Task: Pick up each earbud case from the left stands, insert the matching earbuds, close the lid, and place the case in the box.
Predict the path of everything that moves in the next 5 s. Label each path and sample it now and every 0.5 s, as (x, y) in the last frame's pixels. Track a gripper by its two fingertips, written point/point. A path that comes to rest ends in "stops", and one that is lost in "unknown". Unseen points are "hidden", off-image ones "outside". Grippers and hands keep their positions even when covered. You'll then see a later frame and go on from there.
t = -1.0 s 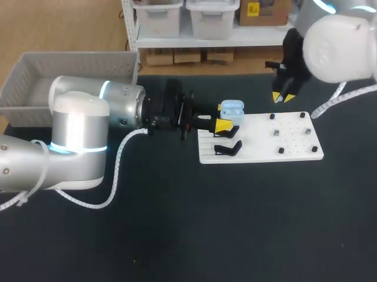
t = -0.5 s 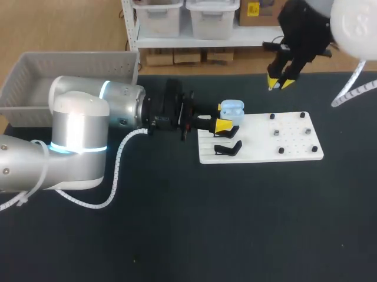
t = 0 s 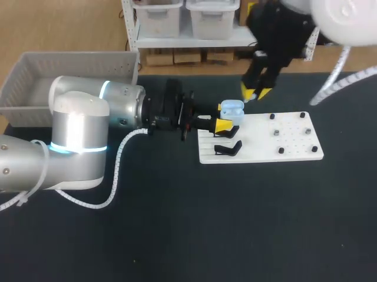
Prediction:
light blue earbud: (250, 98) (234, 106) (231, 108) (230, 109) (230, 108) (230, 108) (230, 106) (233, 104) (233, 106) (233, 109) (233, 109)
robot's right gripper: (247, 99)/(254, 98) (227, 107)/(234, 106) (226, 109)/(233, 108) (226, 108)/(233, 107) (227, 109)/(234, 108) (226, 108)/(233, 107) (226, 106)/(233, 105) (229, 102)/(235, 102) (229, 106)/(236, 105) (228, 108)/(235, 107) (227, 109)/(234, 108)

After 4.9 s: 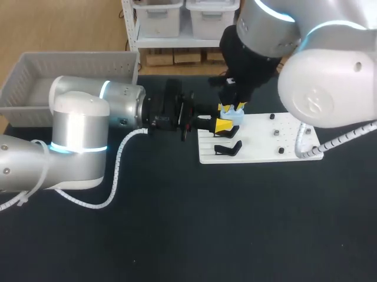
light blue earbud case: (232, 113) (232, 113) (232, 113) (232, 113) (232, 113) (232, 113) (232, 113) (232, 115) (228, 109) (191, 83) (120, 56)
robot's left gripper: (233, 114)/(232, 122) (233, 114)/(232, 122) (233, 114)/(232, 122) (233, 115)/(232, 122) (233, 114)/(232, 122) (233, 114)/(232, 122) (233, 114)/(232, 122) (233, 114)/(232, 122) (233, 114)/(232, 122) (196, 81)/(197, 89) (112, 53)/(116, 59)
robot's right gripper: (227, 109)/(234, 108) (226, 110)/(233, 109) (225, 110)/(232, 109) (220, 110)/(234, 107) (217, 84)/(255, 85) (234, 82)/(270, 89) (235, 96)/(272, 101) (235, 100)/(273, 104) (233, 89)/(271, 93) (253, 75)/(293, 78) (256, 79)/(296, 83)

